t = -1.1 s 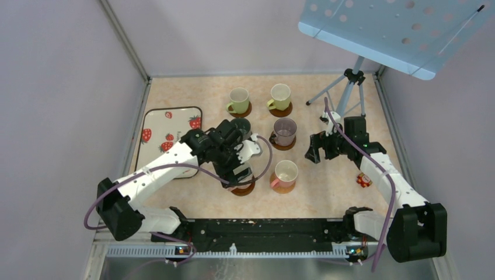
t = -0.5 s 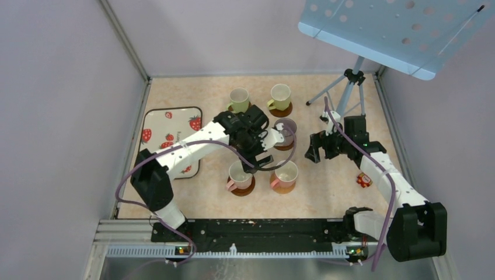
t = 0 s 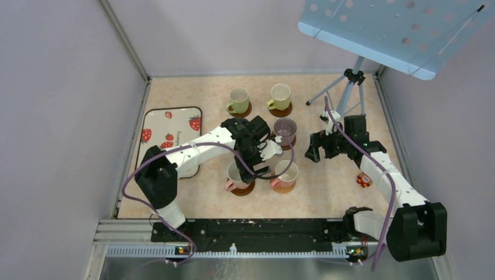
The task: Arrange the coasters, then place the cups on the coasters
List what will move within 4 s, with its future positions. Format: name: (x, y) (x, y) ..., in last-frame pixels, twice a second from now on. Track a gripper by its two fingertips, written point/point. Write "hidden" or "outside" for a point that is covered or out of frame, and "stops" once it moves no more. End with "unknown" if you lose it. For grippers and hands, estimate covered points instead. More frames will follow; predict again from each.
robot's left gripper: (243, 164)/(249, 183) (241, 167)/(247, 186) (238, 168)/(244, 186) (236, 168)/(242, 186) (236, 168)/(242, 187) (241, 157)/(247, 177) (231, 140)/(242, 157) (189, 117)/(204, 125) (186, 139)/(201, 145)
robot's right gripper: (306, 154)/(323, 147) (306, 154)/(322, 147) (306, 155)/(322, 147) (306, 155)/(322, 147) (306, 155)/(322, 147) (306, 155)/(322, 147) (305, 153)/(321, 145) (309, 140)/(327, 130) (316, 143)/(335, 135)

